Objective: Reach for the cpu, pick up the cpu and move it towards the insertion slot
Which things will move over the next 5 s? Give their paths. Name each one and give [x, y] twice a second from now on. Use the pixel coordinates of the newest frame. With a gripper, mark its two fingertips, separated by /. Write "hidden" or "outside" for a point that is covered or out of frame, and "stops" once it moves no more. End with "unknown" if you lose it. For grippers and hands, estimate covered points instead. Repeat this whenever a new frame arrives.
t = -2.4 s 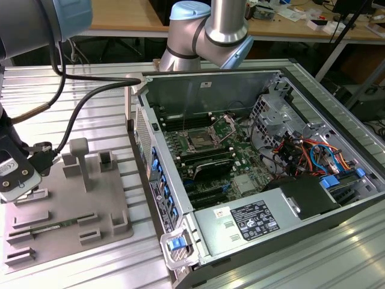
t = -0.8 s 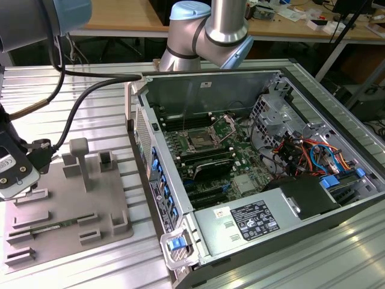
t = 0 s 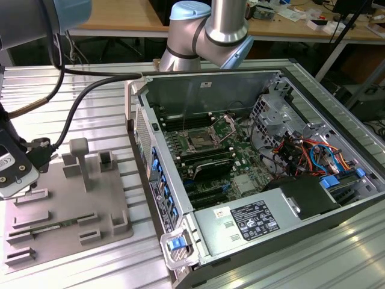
silver CPU chip: [15, 191] [14, 191] [14, 190] [13, 189] [12, 189] [12, 188] [11, 187] [10, 186] [10, 185] stops
gripper: [37, 188]/[6, 195] [36, 188]/[6, 194] [36, 187]/[5, 193] [35, 186]/[4, 193] [35, 186]/[4, 192] [35, 185]/[3, 191] [34, 184]/[3, 191] [34, 183]/[2, 190] [33, 182]/[1, 188] stops

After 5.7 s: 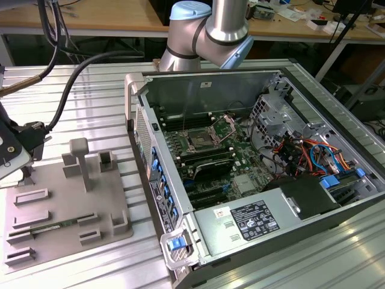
silver CPU chip: [8, 182] [7, 181] [6, 180] [5, 179] [5, 177] [4, 176] [4, 175] [3, 174] [3, 172] stops
gripper: [31, 179]/outside [30, 177]/outside [29, 176]/outside [29, 176]/outside [28, 174]/outside [27, 173]/outside [26, 172]/outside [25, 170]/outside [24, 169]/outside stops

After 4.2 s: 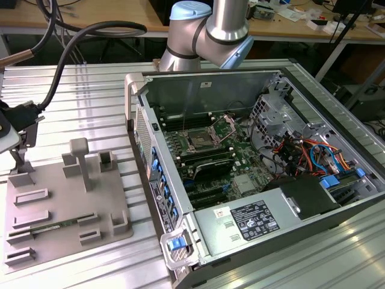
silver CPU chip: [2, 172] [2, 170] [2, 169] [2, 168] [1, 166] [1, 165] [1, 163] [1, 162] stops
gripper: [24, 168]/outside [23, 167]/outside [22, 166]/outside [22, 165]/outside [21, 164]/outside [20, 162]/outside [20, 161]/outside stops

